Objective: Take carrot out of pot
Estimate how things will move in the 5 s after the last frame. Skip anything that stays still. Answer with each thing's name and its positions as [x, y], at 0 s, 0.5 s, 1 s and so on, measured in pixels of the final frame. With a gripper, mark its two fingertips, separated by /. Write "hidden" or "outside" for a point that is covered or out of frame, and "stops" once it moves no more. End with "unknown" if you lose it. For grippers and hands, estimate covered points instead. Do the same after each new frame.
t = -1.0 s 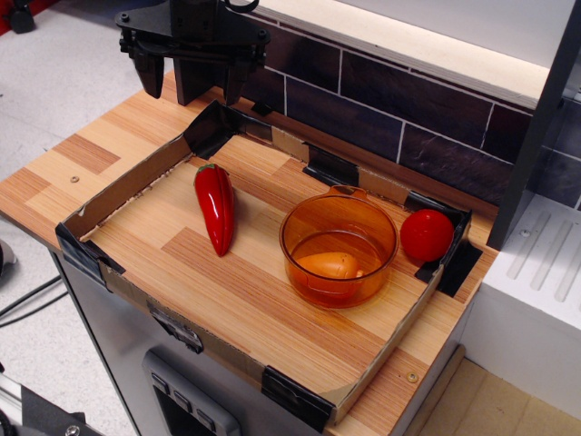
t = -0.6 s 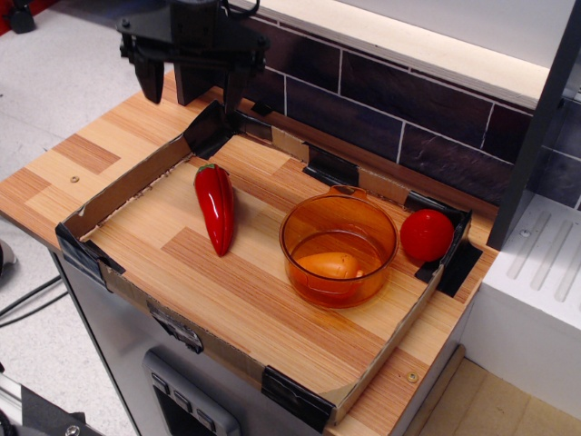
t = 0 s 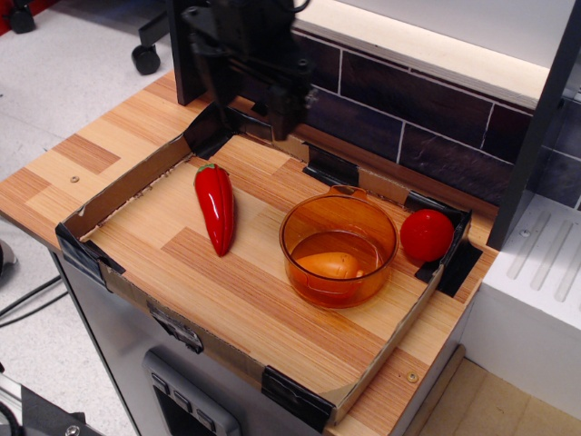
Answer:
orange toy carrot: [330, 266] [330, 266] [330, 266] [329, 266] [329, 265] [328, 264] [329, 231] [261, 147] [243, 124] [261, 145] [271, 163]
black two-finger gripper: [223, 108]/[281, 139] [270, 150]/[310, 189] [316, 192]/[338, 240] [321, 220]/[340, 268] [325, 240]/[342, 286] [327, 253]/[340, 285] [330, 221]/[341, 246] [264, 144]/[281, 167] [248, 123]/[264, 146] [262, 142]/[279, 165] [260, 154]/[288, 184]

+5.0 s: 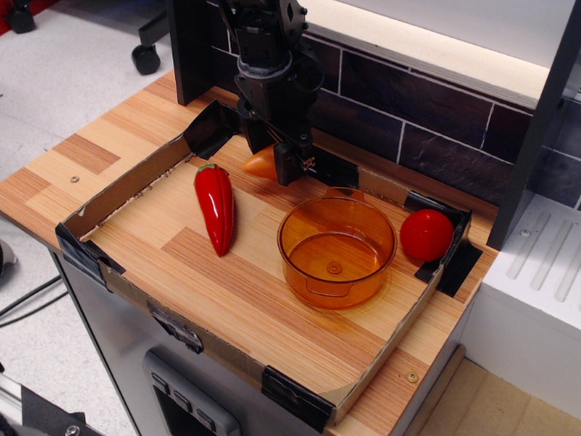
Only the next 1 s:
orange toy carrot: [271, 163] [287, 174] [300, 180]
black two-finger gripper: [260, 154]/[288, 184] [258, 128]/[297, 159] [264, 73]/[314, 103]

